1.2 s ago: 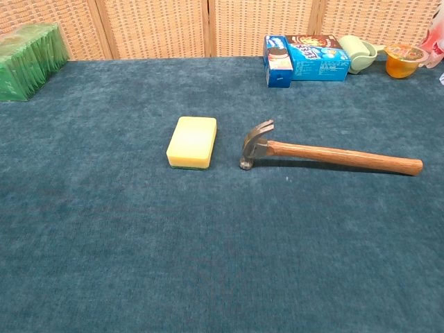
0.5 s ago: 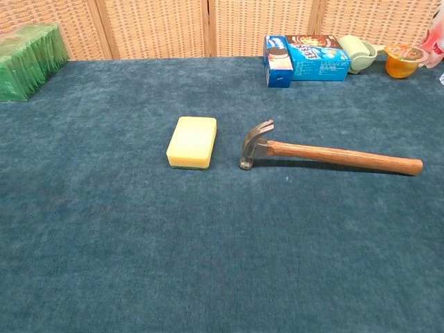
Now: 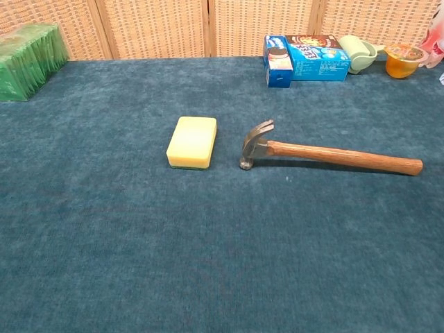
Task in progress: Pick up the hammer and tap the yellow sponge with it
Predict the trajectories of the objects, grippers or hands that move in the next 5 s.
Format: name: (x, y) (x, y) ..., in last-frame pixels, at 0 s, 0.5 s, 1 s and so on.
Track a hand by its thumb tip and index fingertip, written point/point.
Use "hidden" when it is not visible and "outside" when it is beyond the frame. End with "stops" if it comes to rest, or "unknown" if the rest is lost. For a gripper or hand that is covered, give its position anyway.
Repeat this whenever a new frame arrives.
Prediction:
claw hammer with wooden handle: (326, 154) (326, 154) (326, 154) (326, 154) (327, 151) (320, 136) (297, 116) (271, 124) (266, 120) (271, 107) (292, 123)
five-fingered robot hand: outside (392, 144)/(374, 123) (359, 155)/(341, 135) (332, 166)/(318, 147) (316, 165)/(313, 145) (297, 153)/(303, 130) (269, 133)/(282, 110) (247, 141)/(259, 119) (244, 137)/(256, 115) (246, 123)/(261, 103) (267, 140)/(276, 119)

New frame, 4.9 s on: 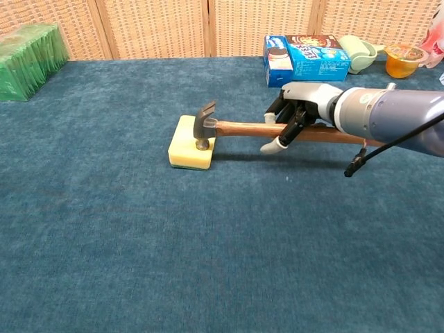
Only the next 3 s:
claw hammer with wooden handle: (286, 131) (315, 89) (351, 122) (360, 140) (362, 146) stops
five-fingered robot hand: (262, 149)/(271, 128) (284, 105)/(299, 83) (322, 140)/(333, 117) (336, 153)/(335, 127) (353, 137)/(344, 112) (372, 113)/(368, 93) outside

